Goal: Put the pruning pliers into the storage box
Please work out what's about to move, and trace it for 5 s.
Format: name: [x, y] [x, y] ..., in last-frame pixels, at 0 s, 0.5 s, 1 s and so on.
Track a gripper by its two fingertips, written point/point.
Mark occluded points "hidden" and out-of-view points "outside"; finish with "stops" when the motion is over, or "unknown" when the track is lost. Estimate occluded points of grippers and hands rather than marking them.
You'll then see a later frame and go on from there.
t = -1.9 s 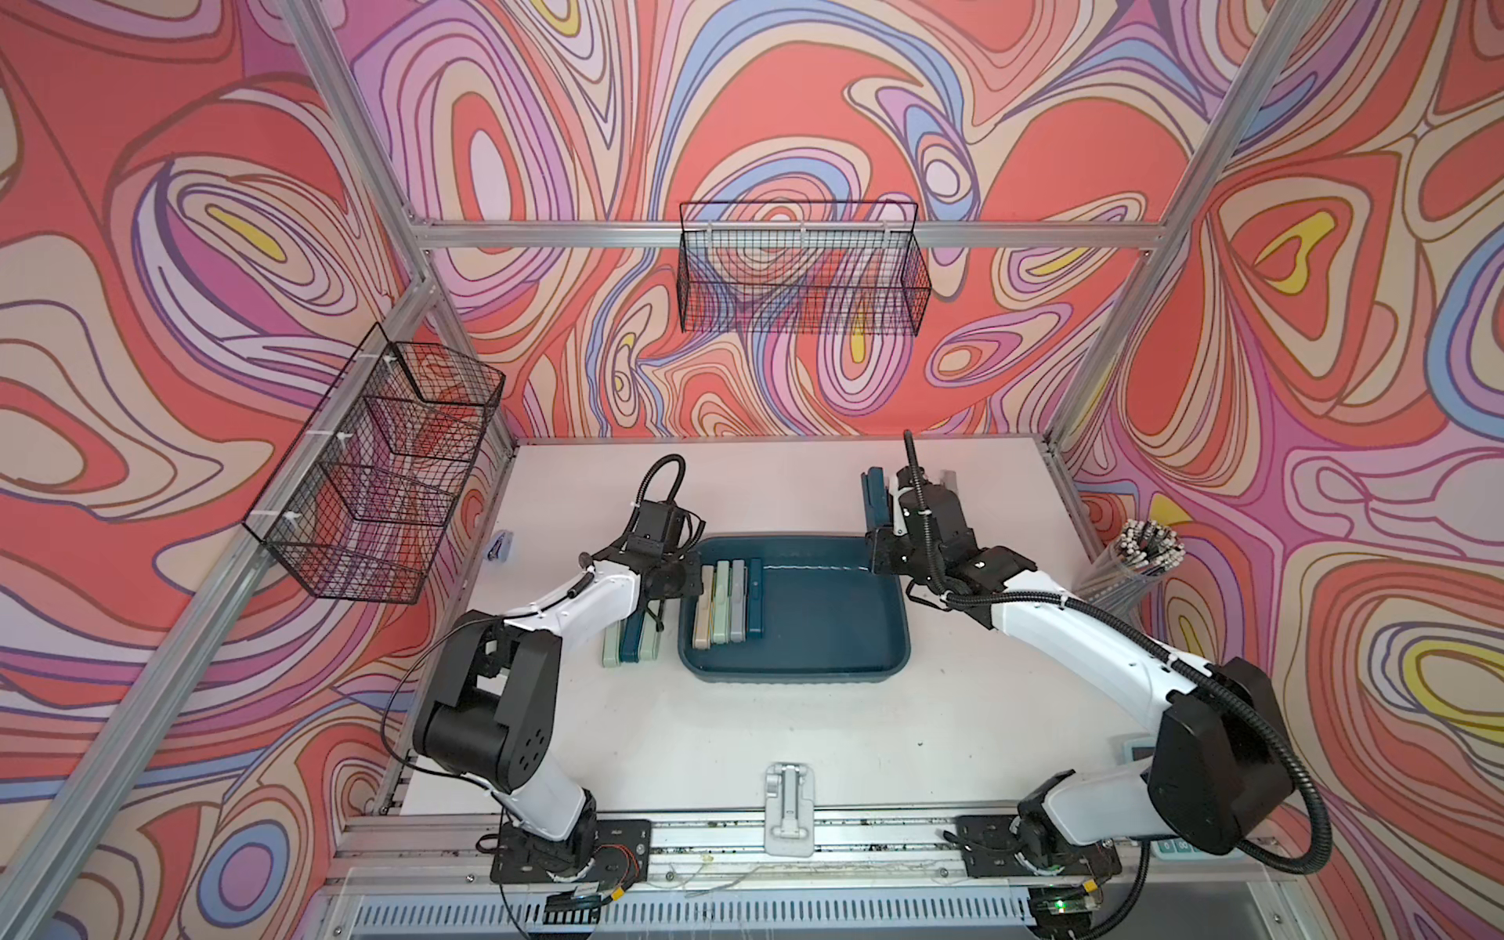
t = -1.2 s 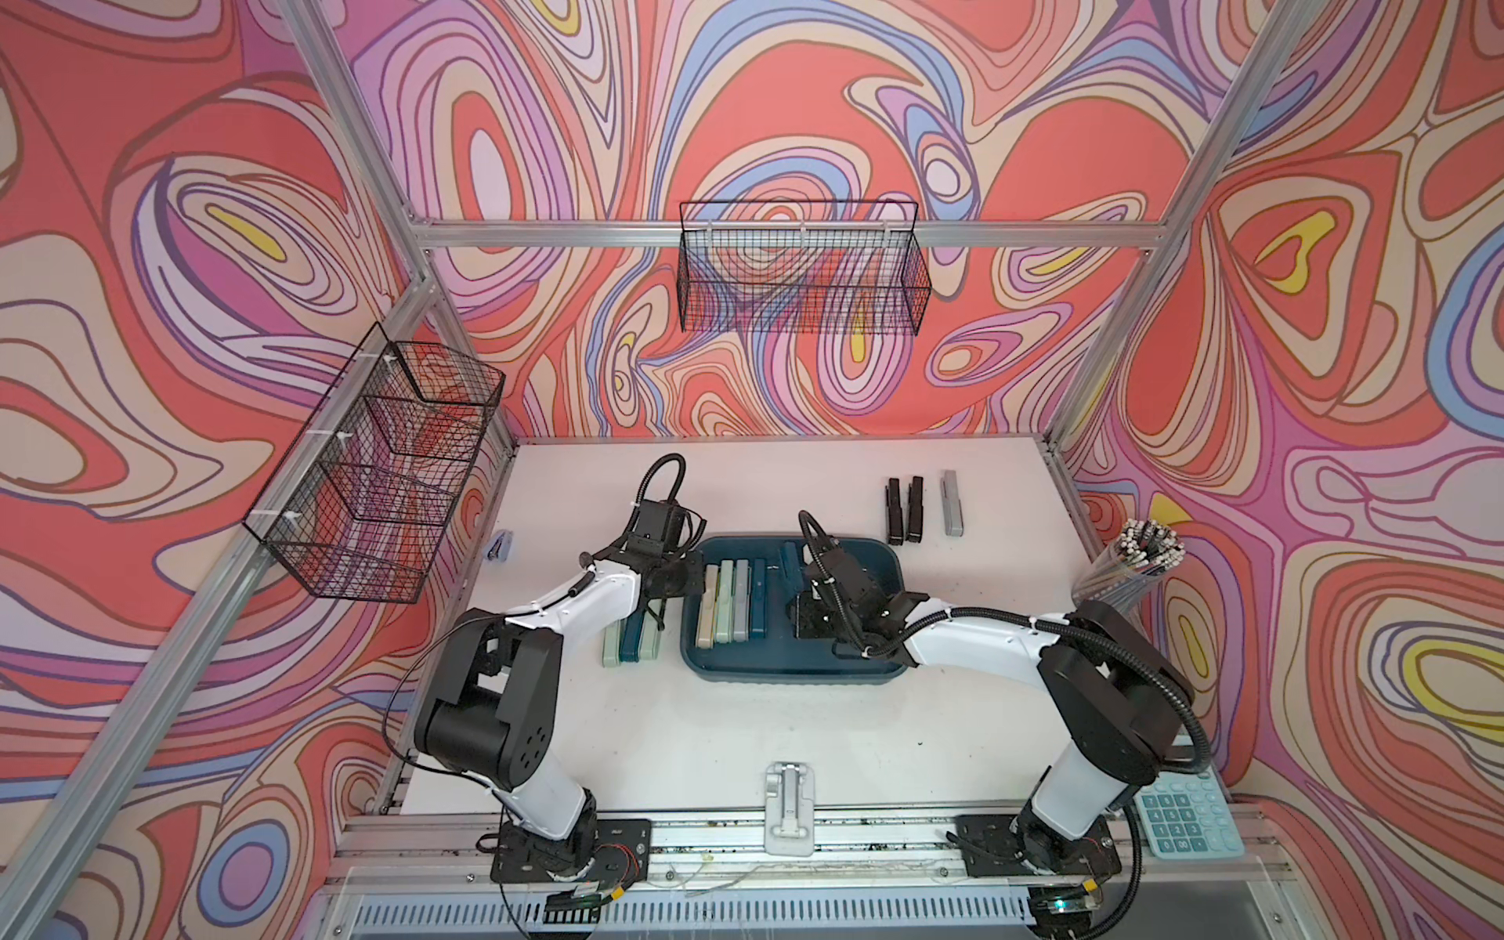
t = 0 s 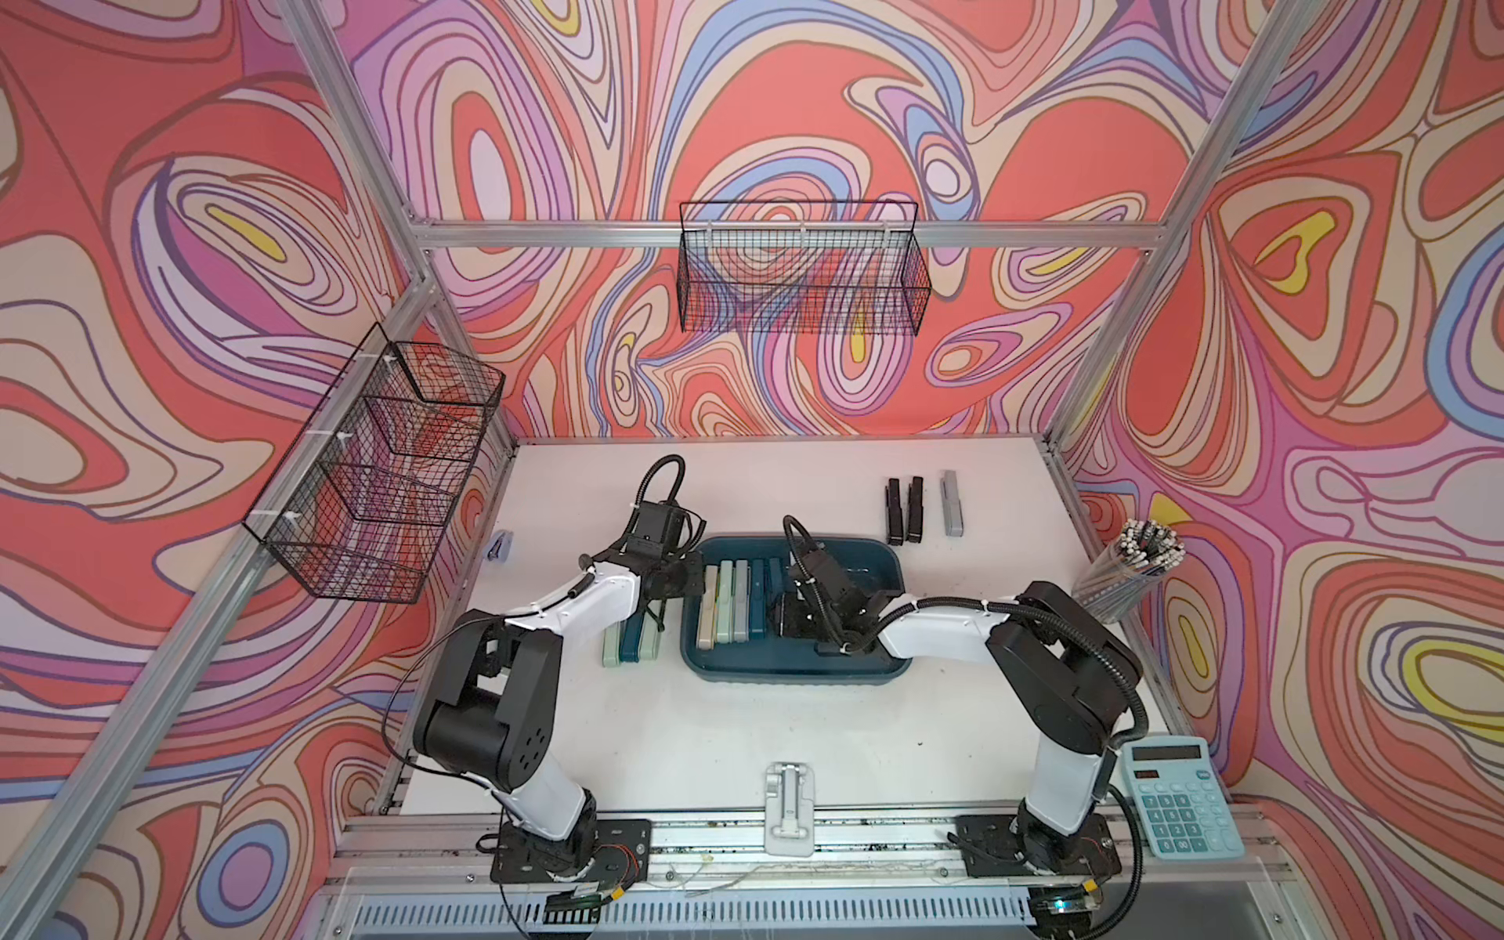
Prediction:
black pruning pliers: [914, 508] [914, 508] [914, 508] [914, 508] [914, 508] [914, 508] [915, 508] [916, 508] [929, 494] [892, 506] [825, 558]
robot's right gripper: [768, 612]/[788, 613] [766, 609]/[786, 610] [764, 600]/[783, 602] [839, 532]/[862, 536] [925, 529]/[951, 536] [910, 515]/[936, 521] [906, 513]/[930, 518] [912, 516]/[923, 519] [922, 501]/[934, 503] [893, 509]/[905, 511] [814, 575]/[826, 575]

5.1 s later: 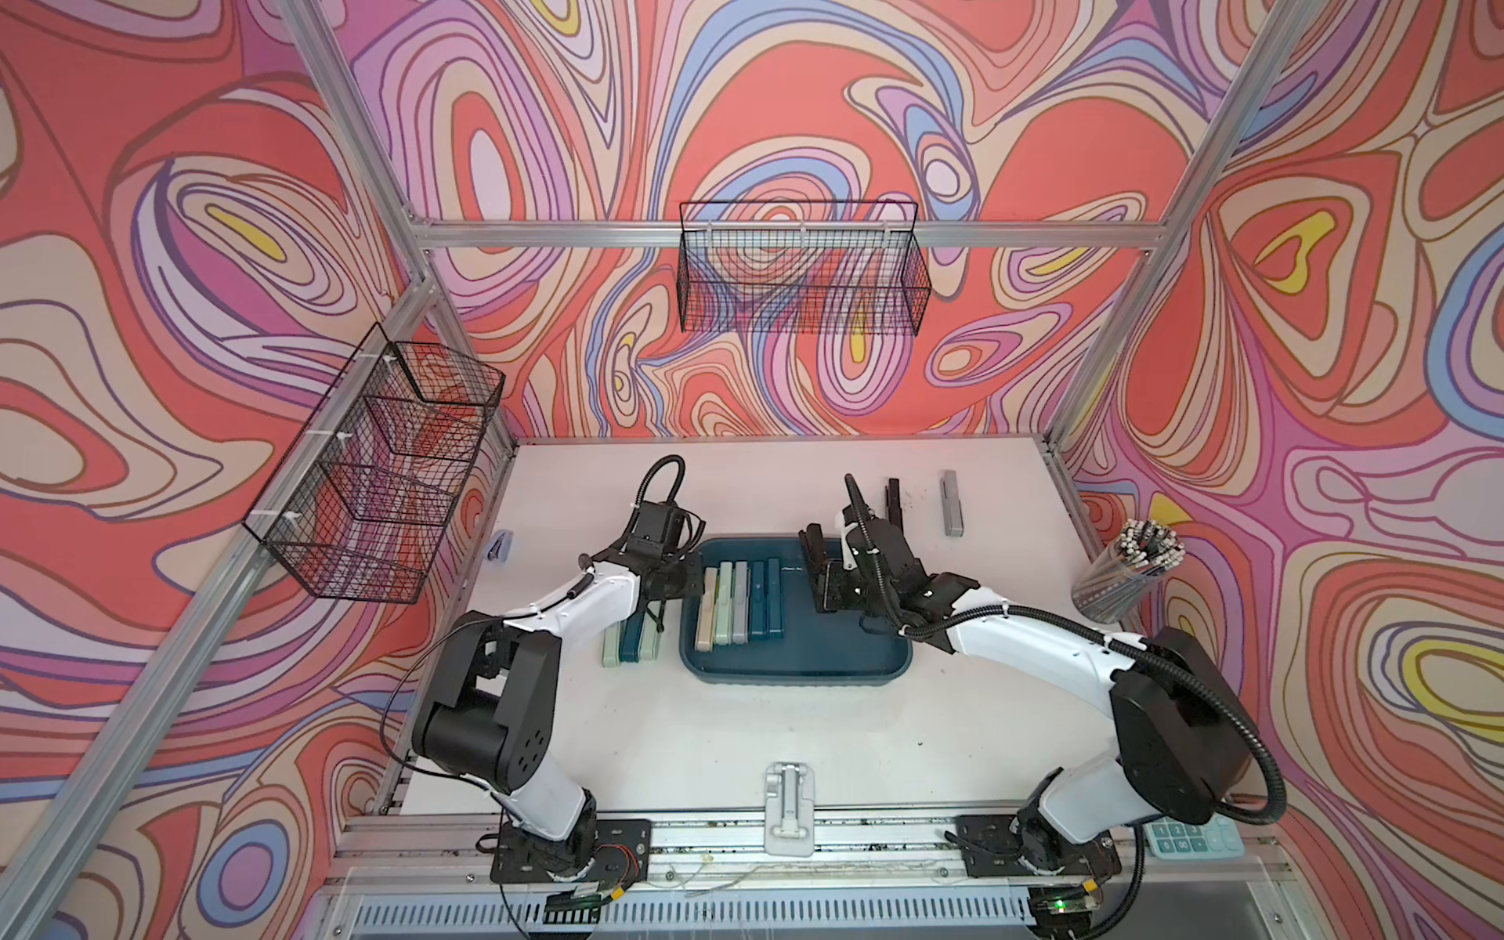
black pruning pliers: [815, 566] [807, 593] [799, 597] [795, 597] stops
robot's right gripper: [811, 577]/[823, 577] [801, 605]/[812, 606] [790, 606]/[803, 607] [783, 605]/[800, 607] [778, 598]/[795, 601] [799, 561]/[821, 564] [883, 509]/[913, 515] [885, 512]/[911, 516] [890, 518]/[901, 520] [897, 511]/[909, 513] [906, 511]/[918, 513]

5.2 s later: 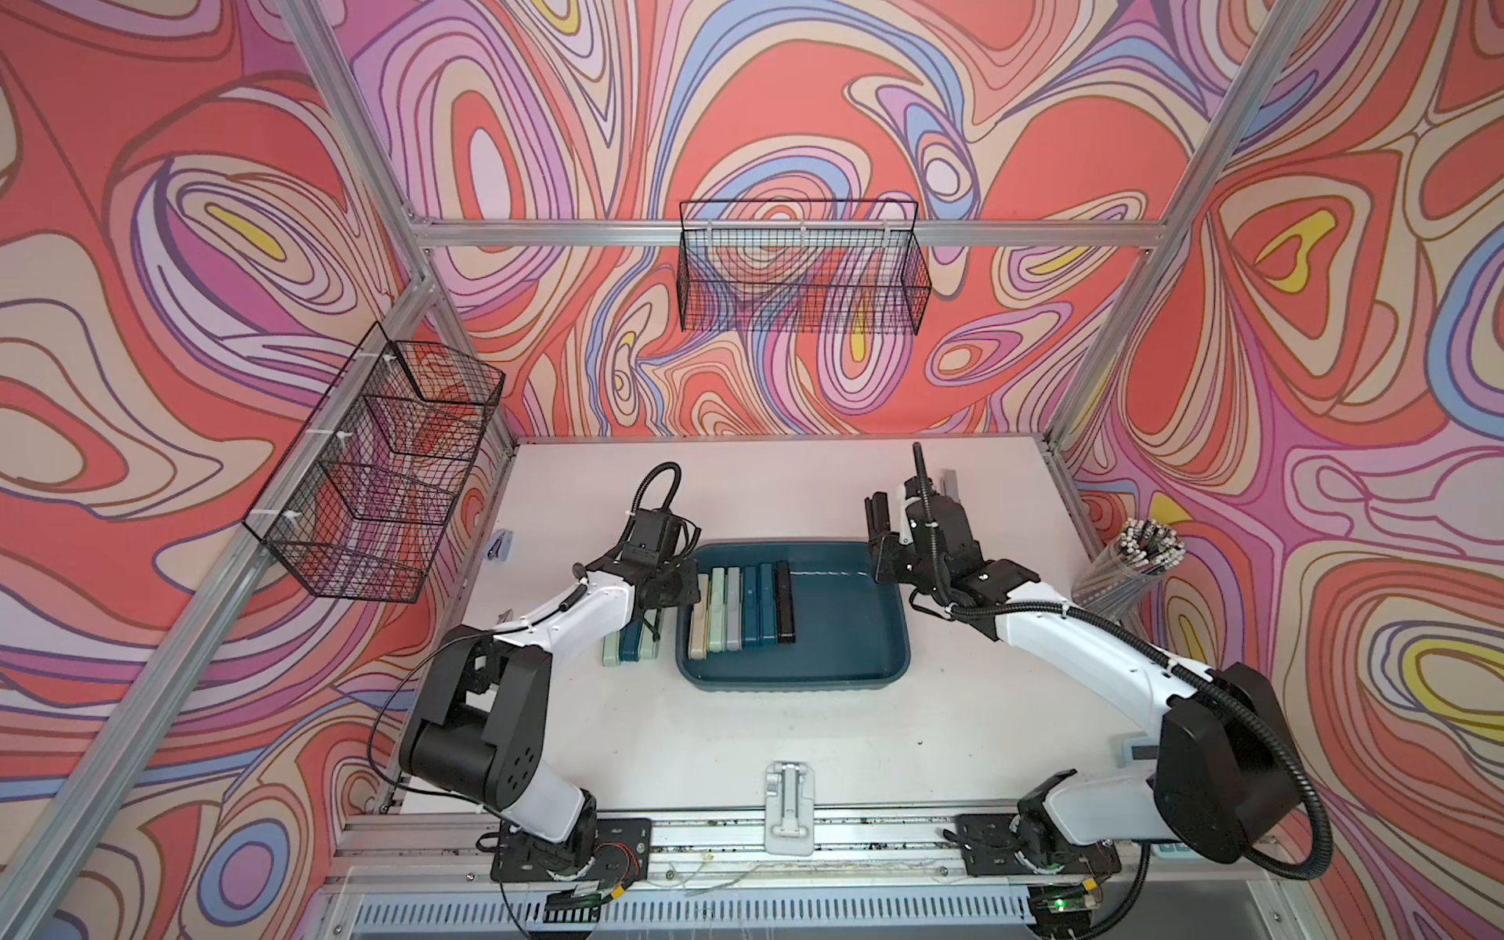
black pruning pliers: [879, 533] [832, 576] [820, 599] [806, 599] stops
robot's right gripper: [872, 546]/[884, 547] [824, 587]/[837, 587] [811, 608]/[823, 609] [795, 606]/[808, 608] [793, 606]/[810, 607] [790, 593]/[807, 595] [797, 583]/[816, 585] [906, 521]/[932, 529] [931, 510]/[962, 517] stops

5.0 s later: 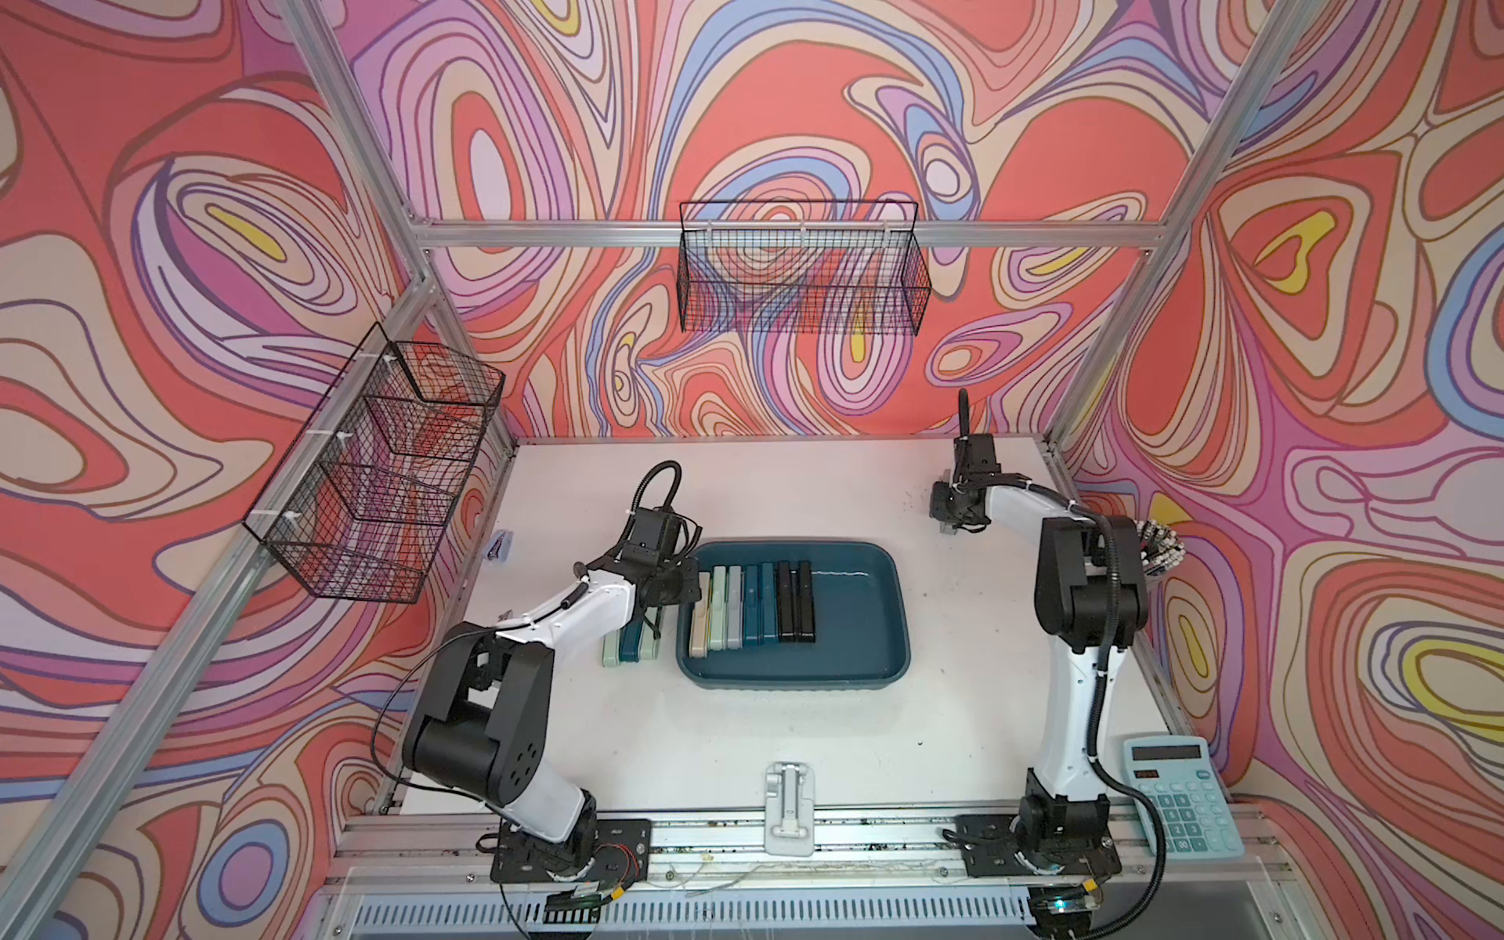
gray pruning pliers: [949, 503] [947, 501] [922, 501] [855, 541] [835, 585] [834, 600] stops
robot's right gripper: [942, 509]/[953, 510] [939, 511]/[950, 514] [916, 504]/[927, 506] [843, 555]/[855, 555] [829, 594]/[841, 594] [831, 612]/[842, 614] [818, 607]/[833, 609] [810, 601]/[826, 604] [840, 554]/[867, 557] [886, 572]/[910, 571] [901, 579]/[905, 579]

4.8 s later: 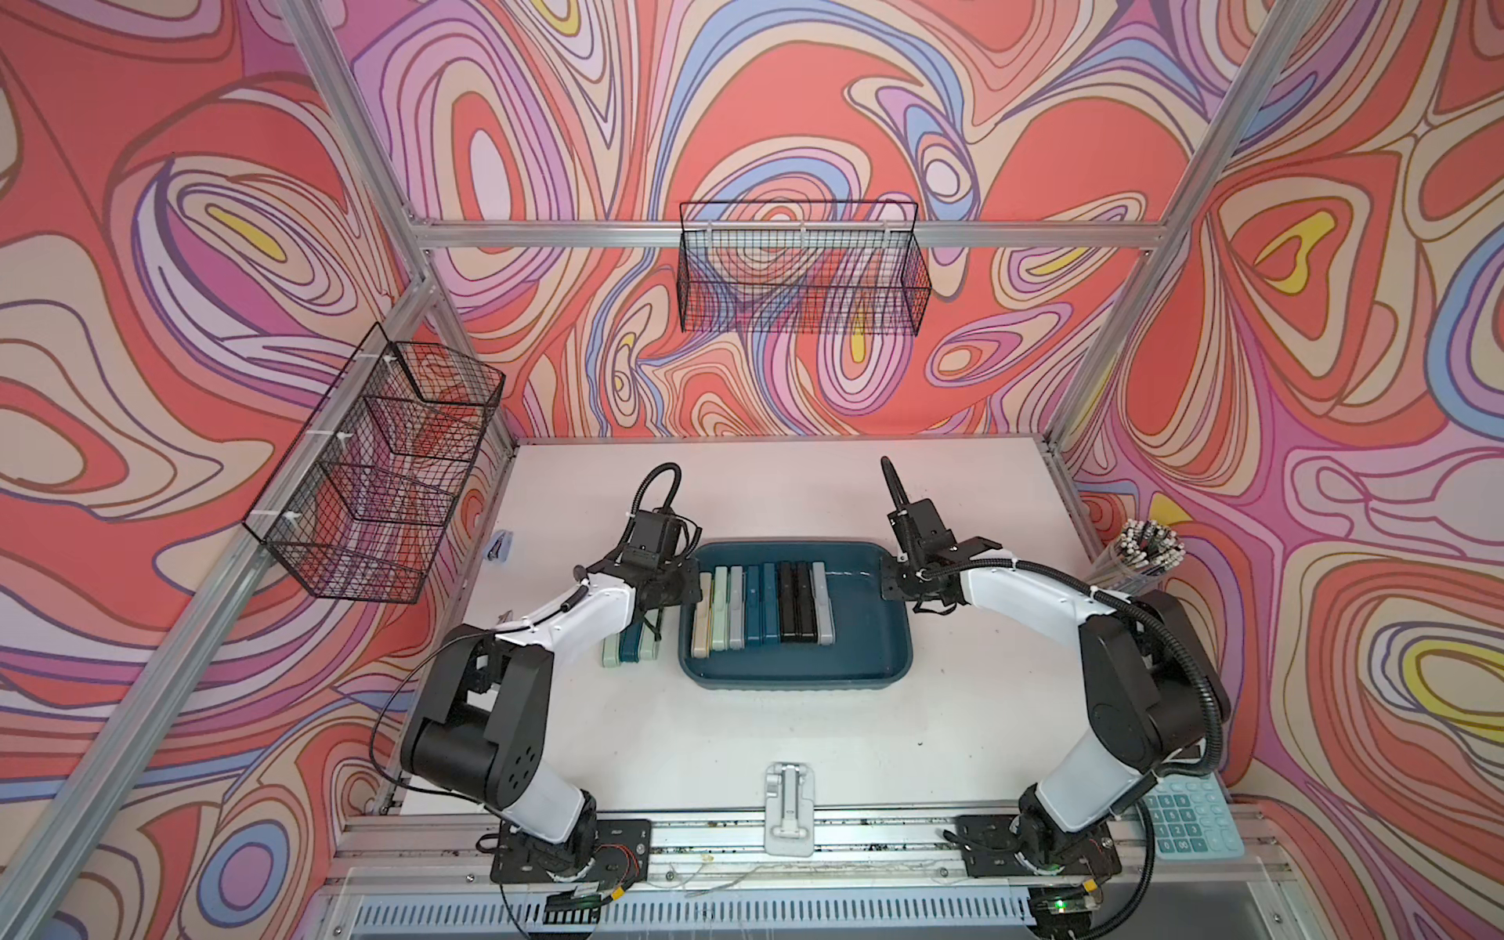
teal storage box: [797, 613] [817, 605] [834, 599] [834, 599] [834, 599] [834, 599] [829, 597] [819, 590] [811, 584] stops
blue pruning pliers: [771, 602] [791, 593] [811, 585] [811, 585] [811, 585] [811, 585] [809, 580] [803, 568] stops
black pruning pliers: [787, 602] [810, 593] [827, 585] [827, 585] [827, 585] [827, 585] [825, 581] [820, 574] hidden hidden hidden
black pruning pliers: [806, 599] [826, 593] [844, 587] [844, 587] [844, 587] [844, 587] [842, 586] [836, 579] hidden hidden hidden
gray pruning pliers: [823, 602] [845, 596] [862, 590] [862, 590] [862, 590] [862, 590] [859, 590] [853, 587] stops
pale green pruning pliers: [651, 623] [651, 623] [651, 623] [652, 621] [656, 612] [660, 603] [670, 581] [730, 546] [820, 544] [865, 565] [870, 579]
beige pruning pliers: [703, 613] [725, 606] [743, 595] [743, 595] [743, 595] [743, 595] [743, 581] hidden [736, 550] stops
pale green pruning pliers: [719, 609] [742, 599] [759, 587] [759, 587] [759, 587] [759, 587] [759, 578] hidden [752, 550] stops
light gray pruning pliers: [736, 606] [758, 599] [775, 587] [775, 587] [775, 587] [775, 587] [775, 580] [774, 565] [768, 556] stops
blue pruning pliers: [754, 604] [775, 595] [794, 585] [794, 585] [794, 585] [794, 585] [792, 580] [789, 566] [783, 559] stops
robot's left gripper: [681, 584]/[687, 583] [657, 579]/[683, 575] [629, 655]/[658, 649] [633, 680]/[662, 672] [634, 656]/[662, 650] [647, 640]/[659, 638] [655, 624]/[667, 623] [697, 560]/[710, 561] [808, 568]/[820, 573] [852, 590]/[864, 595] [847, 590]/[859, 595]
robot's right gripper: [892, 583]/[901, 583] [916, 577]/[919, 577] [931, 576]/[934, 576] [930, 576]/[935, 576] [929, 574]/[934, 575] [929, 574]/[933, 575] [930, 581]/[932, 582] [928, 588]/[930, 589] [911, 585]/[913, 586] stops

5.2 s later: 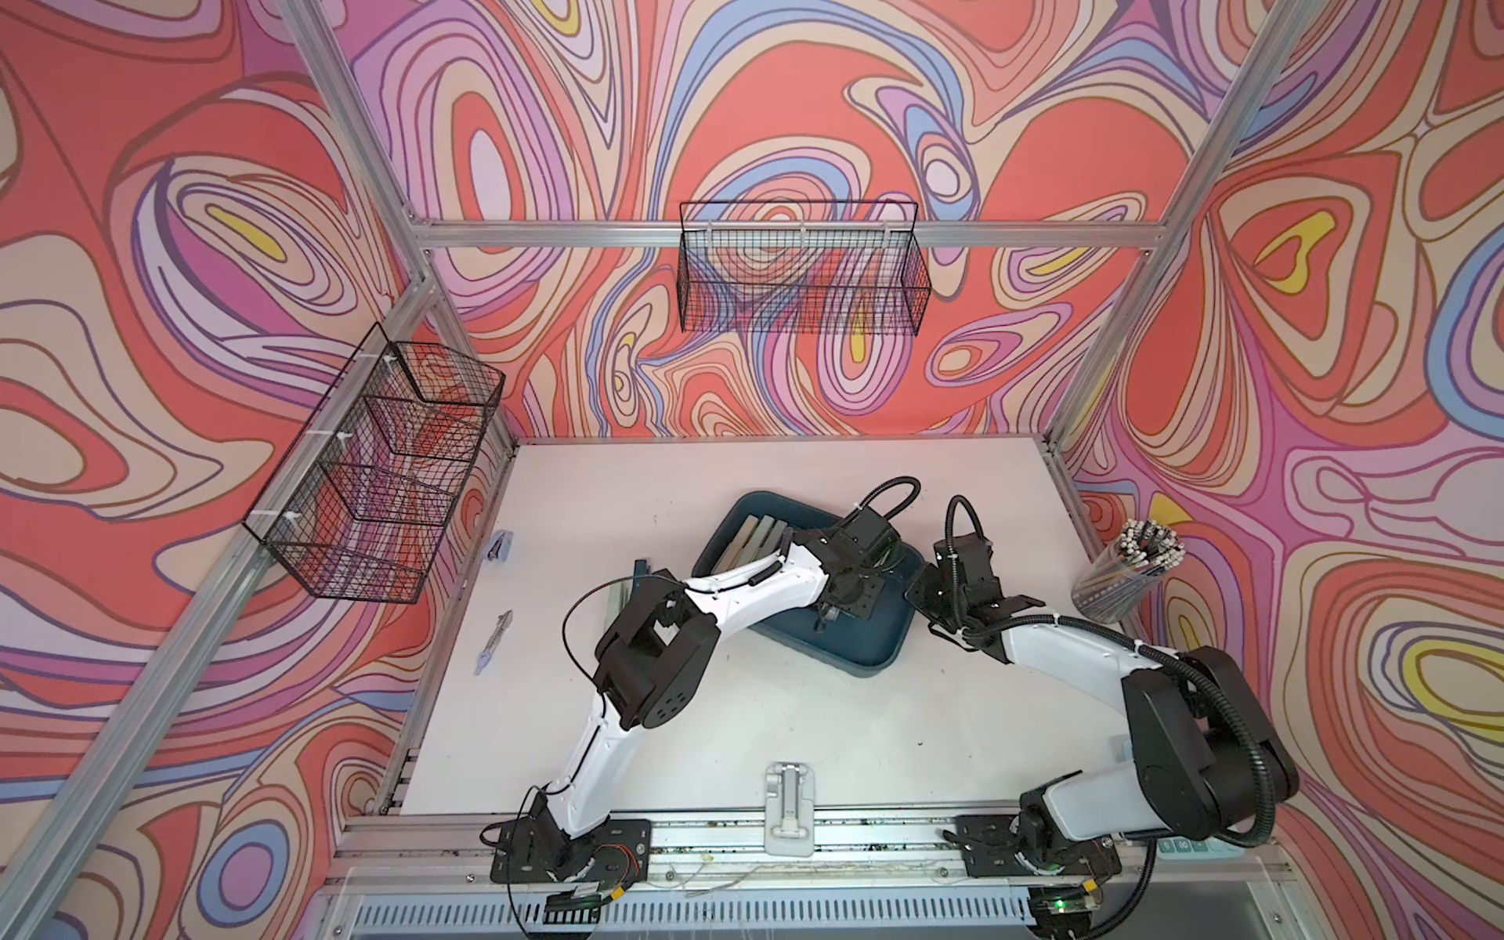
robot's left gripper: [848, 591]/[859, 596] [846, 594]/[858, 599] [847, 597]/[858, 602] [846, 597]/[861, 604] [850, 582]/[872, 592] [721, 530]/[745, 532] [656, 561]/[680, 557] [647, 570]/[670, 564] [638, 590]/[660, 583] [628, 604]/[655, 595] [619, 621]/[649, 612]
robot's right gripper: [910, 586]/[914, 589] [910, 585]/[914, 588] [910, 585]/[914, 588] [909, 584]/[915, 588] [915, 572]/[928, 580] [886, 557]/[893, 559] [882, 599]/[882, 599] [871, 593]/[871, 593] [868, 590]/[873, 593] [882, 560]/[894, 565] [890, 545]/[905, 552]

